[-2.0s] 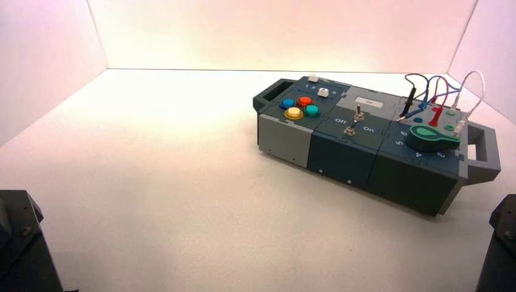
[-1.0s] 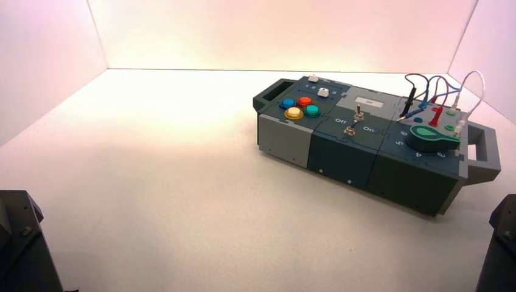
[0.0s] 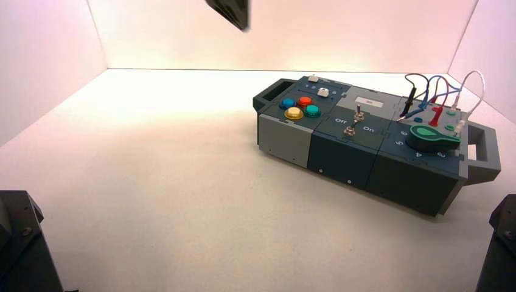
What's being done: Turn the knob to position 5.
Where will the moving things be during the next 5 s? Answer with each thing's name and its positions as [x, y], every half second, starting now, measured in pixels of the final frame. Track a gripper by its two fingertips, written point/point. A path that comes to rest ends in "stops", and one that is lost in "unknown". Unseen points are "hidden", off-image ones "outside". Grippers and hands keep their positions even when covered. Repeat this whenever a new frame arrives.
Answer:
control box with handles: [375, 140] [375, 140] [375, 140] [374, 140] [351, 139] [329, 137] [309, 136] [303, 136] stops
green and black knob: [431, 139] [431, 139] [431, 139] [430, 139] [408, 136] [387, 132] [368, 130] [362, 130] stops
left gripper: [243, 31]/[247, 31] [259, 60]/[263, 60] [275, 89]/[279, 89] [272, 98]/[277, 98] [250, 102]/[255, 101] [228, 105]/[233, 104] [209, 105]/[215, 104] [210, 87]/[215, 86] [220, 54]/[224, 53] [228, 18]/[231, 18] outside
right gripper: outside outside outside outside outside outside outside outside outside [430, 35]/[435, 39] [416, 50]/[421, 52]

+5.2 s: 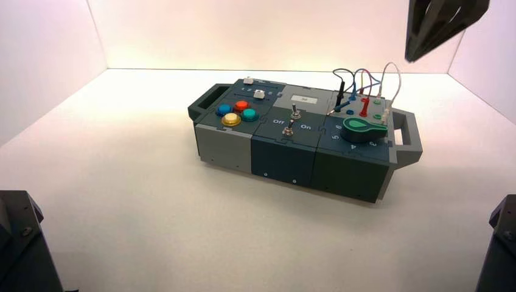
green and black knob: [362, 130] [362, 130] [362, 130] [362, 130] [362, 130] [361, 131] [359, 132] [355, 132] [354, 132] stops
right gripper: [406, 59]/[411, 61] [402, 90]/[407, 91] [389, 111]/[394, 112] [383, 116]/[388, 117] [382, 125]/[386, 126] [379, 130]/[384, 131] [374, 134]/[380, 136] [367, 139]/[372, 140] [359, 142]/[364, 143] [352, 141]/[357, 141] [345, 139]/[350, 139]

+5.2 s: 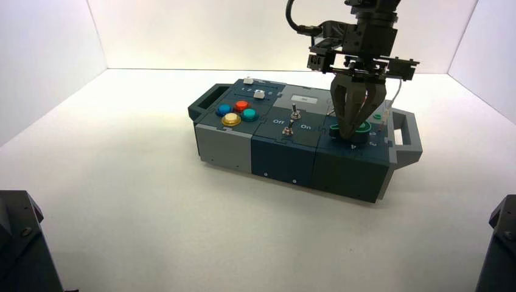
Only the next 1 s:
right gripper: [343, 138]/[347, 139] [337, 131]/[342, 132] [331, 124]/[336, 125]

